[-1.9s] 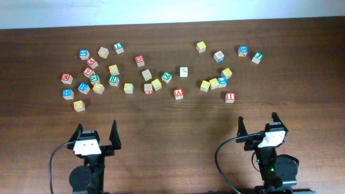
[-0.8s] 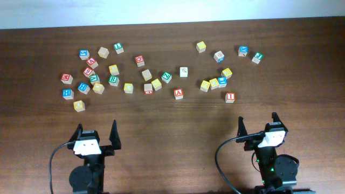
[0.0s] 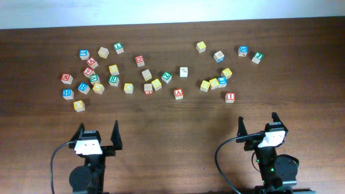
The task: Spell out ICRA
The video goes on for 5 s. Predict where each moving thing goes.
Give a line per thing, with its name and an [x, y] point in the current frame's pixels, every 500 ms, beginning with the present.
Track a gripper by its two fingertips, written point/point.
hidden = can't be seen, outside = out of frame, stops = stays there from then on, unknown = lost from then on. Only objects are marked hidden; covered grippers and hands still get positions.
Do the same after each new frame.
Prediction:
red letter I block: [230, 98] [230, 98] [230, 98] [230, 98] [230, 98] [230, 98] [230, 98] [230, 98] [230, 98] [230, 98] [215, 104]
robot's left gripper: [84, 124]/[114, 122] [89, 111]/[125, 129] [83, 64]/[120, 87] [113, 81]/[141, 79] [135, 92]/[161, 91] [88, 99]/[114, 87] [75, 101]/[100, 86] stops
robot's right gripper: [241, 118]/[269, 115] [241, 118]/[269, 115] [241, 118]/[269, 115] [241, 118]/[269, 115] [241, 118]/[269, 115] [241, 118]/[269, 115] [229, 136]/[245, 114] [238, 86]/[267, 82] [223, 96]/[242, 98] [219, 92]/[235, 91] [224, 99]/[231, 99]

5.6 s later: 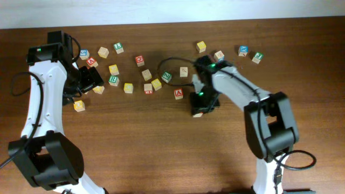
red letter I block: [197, 112] hidden hidden [164, 123] stops
robot's left gripper: [75, 101]/[100, 87] [75, 101]/[100, 87] [75, 101]/[100, 87] [75, 101]/[100, 87] [75, 101]/[100, 87] [75, 101]/[100, 87] [77, 99]/[101, 85] [93, 96]/[118, 84] [110, 64]/[132, 57] [95, 61]/[122, 58] [67, 105]/[90, 90]
robot's right gripper: [194, 113]/[198, 113] [160, 126]/[164, 125] [157, 124]/[167, 123] [160, 101]/[172, 99] [211, 84]/[215, 84] [209, 84]/[234, 85] [205, 73]/[229, 76] stops

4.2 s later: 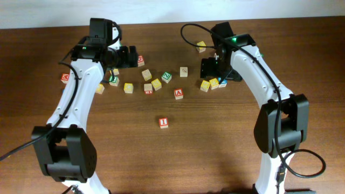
robot's left gripper: [111, 60]/[137, 57] [65, 84]/[91, 73] [66, 110]/[89, 92] [65, 122]/[88, 102] [70, 108]/[92, 91] [113, 83]/[139, 82] [118, 88]/[135, 87] [122, 90]/[135, 89] [123, 88]/[131, 87] [123, 88]/[129, 87] [130, 85]/[134, 84]
robot's right gripper: [204, 76]/[229, 78] [204, 76]/[229, 78] [204, 76]/[229, 78] [184, 87]/[206, 91] [168, 93]/[191, 92] [211, 73]/[234, 81] [246, 66]/[266, 80] stops

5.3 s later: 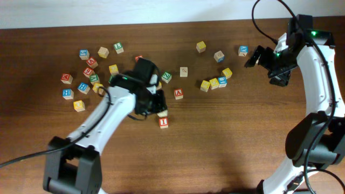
yellow letter C block: [162, 112] [179, 119] hidden hidden [173, 122] stops
green letter R block: [114, 81] [114, 81] [114, 81] [114, 81] [114, 81] [114, 81] [114, 81] [114, 81] [114, 81] [115, 82] [130, 84]
robot's left gripper: [160, 110]/[164, 109] [173, 121]/[177, 120] [169, 121]/[173, 121] [170, 120]/[179, 119] [120, 77]/[144, 69] [91, 86]/[115, 77] [106, 81]/[128, 77] [106, 76]/[123, 76] [111, 80]/[121, 81] [113, 81]/[118, 81] [122, 79]/[126, 78]

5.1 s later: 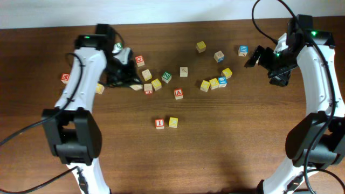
green letter R block: [136, 85] [175, 112] hidden hidden hidden hidden [183, 121] stops
robot's left gripper: [134, 84]/[138, 83] [185, 118]/[190, 118] [184, 126]/[188, 126] [181, 122]/[185, 122] [177, 122]/[189, 121] [175, 101]/[187, 100] [103, 76]/[128, 65] [74, 99]/[97, 84] [55, 122]/[74, 101] [58, 125]/[77, 104] [58, 125]/[77, 104]
robot's right gripper: [246, 66]/[266, 80] [246, 66]/[266, 80] [245, 66]/[266, 80] [246, 66]/[266, 80] [245, 66]/[266, 80] [246, 66]/[266, 80] [245, 66]/[266, 80] [246, 66]/[266, 80] [243, 65]/[263, 80] [185, 75]/[208, 80] [170, 92]/[193, 89]

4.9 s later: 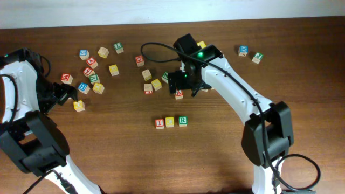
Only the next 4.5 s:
red letter A block: [178, 94] [178, 94] [178, 94] hidden [184, 98] [193, 107] [198, 117] [196, 119] stops
robot's right gripper: [172, 89]/[196, 86] [170, 93]/[189, 89] [169, 94]/[185, 91] [173, 96]/[181, 94] [178, 94]/[183, 93] [193, 106]/[199, 105] [193, 120]/[198, 120] [189, 123]/[195, 122] [191, 122]/[198, 121] [189, 117]/[201, 116]

